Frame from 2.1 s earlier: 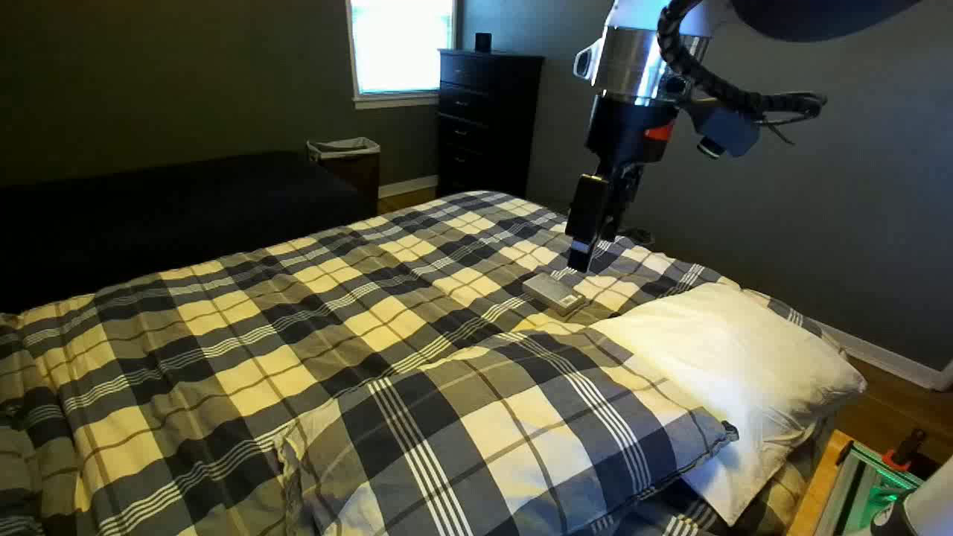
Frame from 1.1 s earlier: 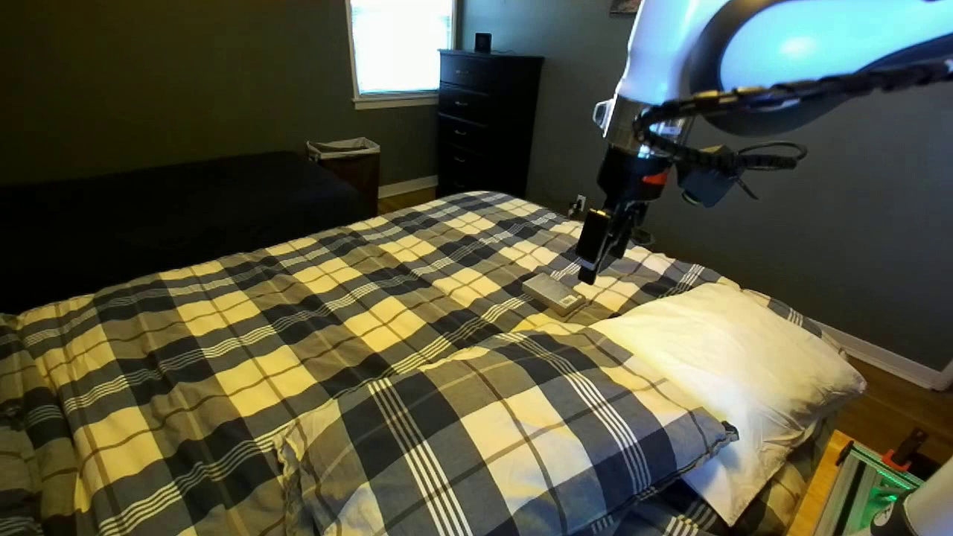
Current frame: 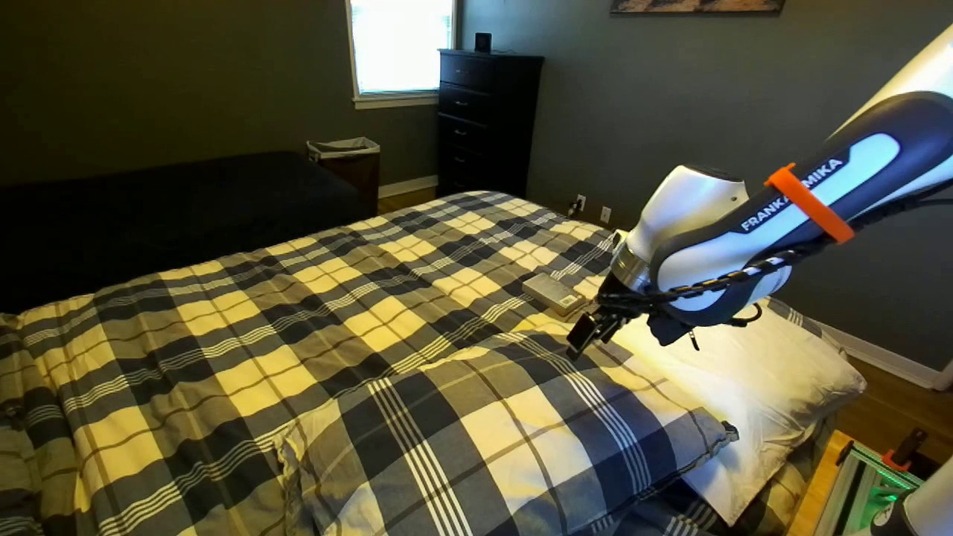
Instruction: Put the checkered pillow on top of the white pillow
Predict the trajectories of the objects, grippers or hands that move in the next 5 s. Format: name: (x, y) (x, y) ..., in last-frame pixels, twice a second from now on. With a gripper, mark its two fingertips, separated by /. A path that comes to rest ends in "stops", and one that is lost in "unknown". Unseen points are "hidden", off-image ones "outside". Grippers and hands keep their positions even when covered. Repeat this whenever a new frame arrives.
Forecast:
checkered pillow: (494, 441) (494, 441) (494, 442) (493, 443) (491, 444) (489, 443) (490, 440) (497, 435) (526, 417) (573, 393) (589, 383)
gripper: (601, 340)/(572, 357) (591, 367)/(562, 380) (586, 385)/(557, 398) (573, 400)/(555, 410) (555, 406)/(552, 408) (551, 404)/(549, 404) (545, 385)/(544, 386) (561, 355)/(559, 356) (588, 316)/(586, 317) (621, 266)/(620, 267) (625, 264)/(624, 265)

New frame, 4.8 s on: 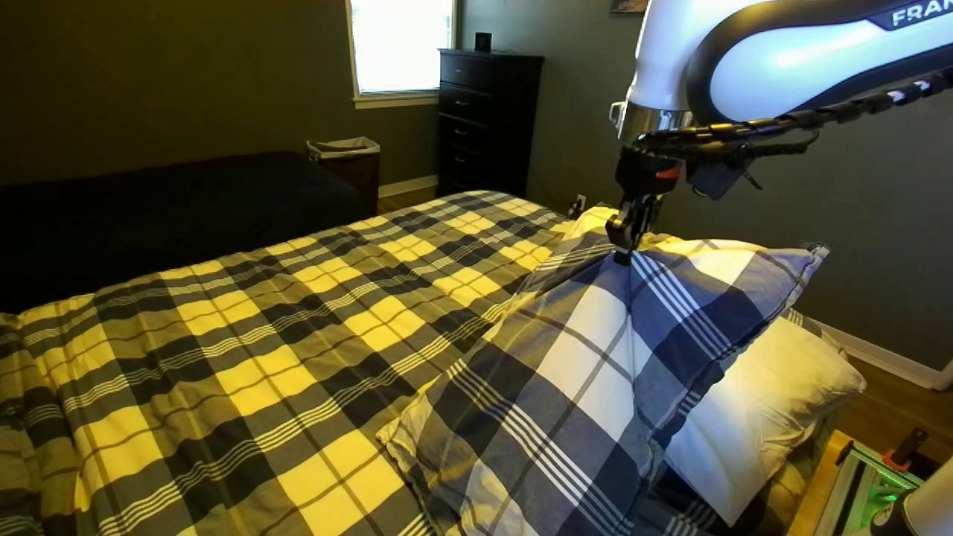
checkered pillow: (587, 383) (592, 384) (634, 357) (679, 328) (708, 315) (723, 318) (733, 321) (729, 354) (726, 380) stops
gripper: (624, 260)/(623, 262) (634, 263)/(633, 264) (670, 227)/(668, 229) (721, 185)/(720, 187) (764, 173)/(763, 175) (769, 182)/(768, 183) (786, 188)/(785, 189) (805, 191)/(803, 193) (818, 159)/(799, 175) (811, 155)/(780, 175) (816, 147)/(774, 165)

